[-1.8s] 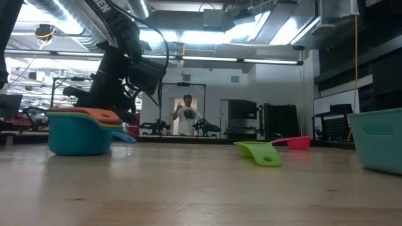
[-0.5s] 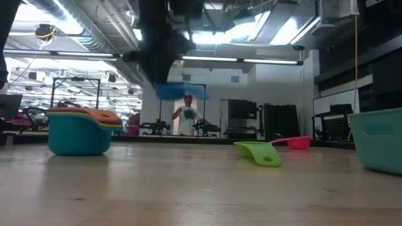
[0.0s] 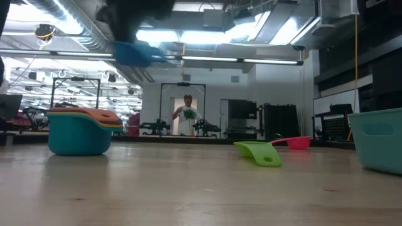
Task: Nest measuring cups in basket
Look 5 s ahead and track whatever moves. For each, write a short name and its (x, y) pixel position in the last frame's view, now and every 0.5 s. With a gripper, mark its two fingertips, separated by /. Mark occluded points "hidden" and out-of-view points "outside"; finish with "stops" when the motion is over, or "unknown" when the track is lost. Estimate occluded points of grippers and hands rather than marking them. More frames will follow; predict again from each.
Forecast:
blue measuring cup: (138, 55) (90, 87) (92, 98) (102, 90) (95, 96) (88, 101) (85, 104) (82, 117) stops
robot's left gripper: (127, 58)/(129, 57) (85, 79)/(86, 80) (87, 92)/(88, 92) (94, 85)/(95, 85) (93, 82)/(95, 82) (74, 99)/(77, 98) (73, 100)/(77, 98) (78, 100)/(85, 98) (107, 90)/(114, 85) (137, 68)/(143, 59) (141, 83)/(147, 75)
robot's right gripper: outside outside outside outside outside outside outside outside outside/(360, 1) outside/(292, 17) (284, 47)/(290, 56)

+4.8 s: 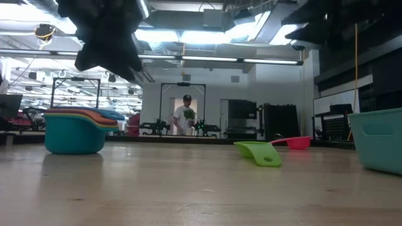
pink measuring cup: (295, 143) (295, 143) (295, 143) (295, 143) (295, 143) (294, 143) (287, 131) (271, 82) (271, 47) (333, 66) (367, 136)
robot's left gripper: (136, 79)/(141, 71) (154, 74)/(160, 65) (159, 70)/(165, 59) stops
robot's right gripper: (281, 30)/(285, 41) (289, 72)/(296, 78) (304, 107)/(313, 111) (305, 126)/(315, 128) (302, 142)/(313, 143) (303, 149)/(308, 150) (292, 141)/(293, 142) (255, 95)/(255, 96) (257, 65)/(256, 66) (285, 101)/(282, 103) (314, 154)/(308, 155)

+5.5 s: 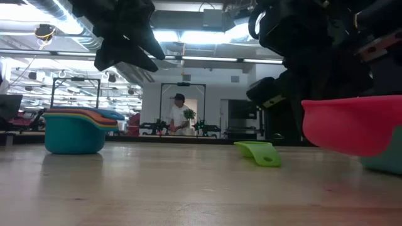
pink measuring cup: (358, 124) (356, 149) (353, 174) stops
robot's left gripper: (159, 69)/(164, 59) (159, 69)/(164, 59) (161, 67)/(166, 56) (203, 1)/outside outside outside (365, 60)/(391, 45) (347, 115)/(368, 110) (338, 122)/(358, 118) (341, 141)/(361, 139) (341, 148)/(358, 146)
robot's right gripper: (305, 146)/(300, 147) (313, 144)/(294, 149) (318, 81)/(294, 92) outside outside outside outside stops

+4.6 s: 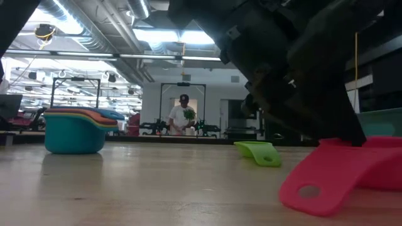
pink measuring cup: (353, 174) (350, 173) (342, 99) hidden hidden (104, 47) (90, 74) (91, 85) (88, 96) (70, 112) (70, 112)
robot's left gripper: (341, 143)/(362, 141) (343, 147)/(355, 146) (353, 138)/(354, 138) outside outside (104, 37)/(105, 37) (70, 73)/(71, 73) (80, 78)/(81, 78) (76, 86)/(77, 87) (64, 85)/(73, 87) (20, 80)/(32, 86)

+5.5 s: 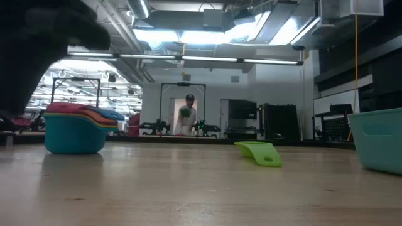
pink measuring cup: (70, 112) (72, 112) (84, 113) (84, 113) (85, 113) (85, 113) (85, 113) (82, 114) stops
robot's left gripper: (2, 108)/(16, 112) (54, 126)/(68, 129) (85, 130)/(97, 132) (103, 121)/(115, 122) (165, 89)/(175, 88) (165, 100)/(174, 100) (139, 110)/(146, 112) (115, 117)/(122, 119) (177, 92)/(186, 90) (256, 62)/(264, 57) (264, 61)/(272, 54)

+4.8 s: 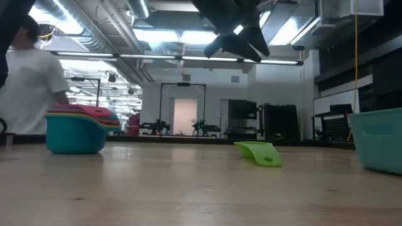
green measuring cup: (259, 153) (259, 153) (259, 153) (259, 153) (259, 153) (259, 153) (258, 149) (256, 136) (267, 146) (274, 143) (274, 124)
robot's left gripper: (263, 59)/(269, 54) (255, 67)/(262, 63) (249, 111)/(257, 109) (249, 130)/(258, 128) (243, 136)/(251, 136) (240, 137)/(249, 137) (242, 147)/(250, 147) (243, 156)/(250, 156) (248, 155)/(249, 155) (267, 133)/(267, 133) (259, 108)/(259, 108)

